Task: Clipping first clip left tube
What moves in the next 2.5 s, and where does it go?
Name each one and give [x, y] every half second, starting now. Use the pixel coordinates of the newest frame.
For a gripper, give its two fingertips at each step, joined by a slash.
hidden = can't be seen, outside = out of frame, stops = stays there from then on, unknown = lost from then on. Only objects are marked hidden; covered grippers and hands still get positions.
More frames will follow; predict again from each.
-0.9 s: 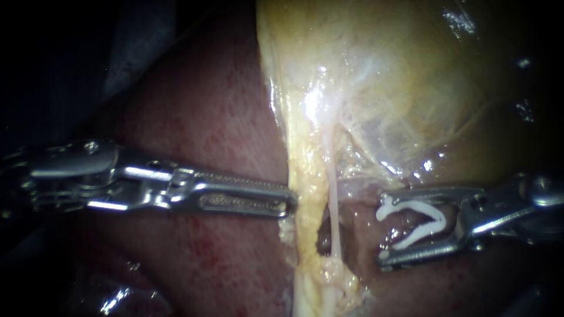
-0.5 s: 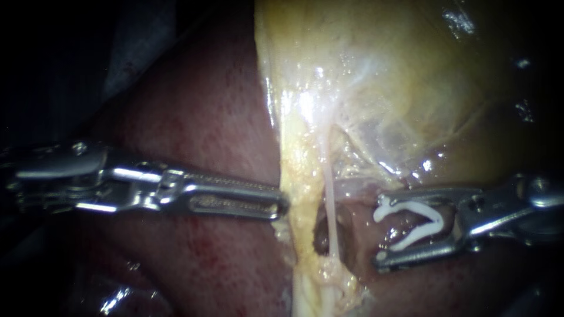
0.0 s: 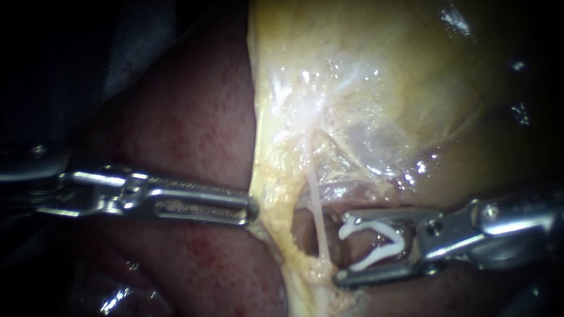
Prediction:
white surgical clip: [372, 242] [328, 249] [316, 253] [295, 269] [279, 271] [276, 269]
right gripper: [342, 217]/[335, 281] [302, 221]/[288, 283] [290, 226]/[279, 284] [275, 244]/[258, 301] [254, 249]/[242, 300] [250, 259]/[244, 283]

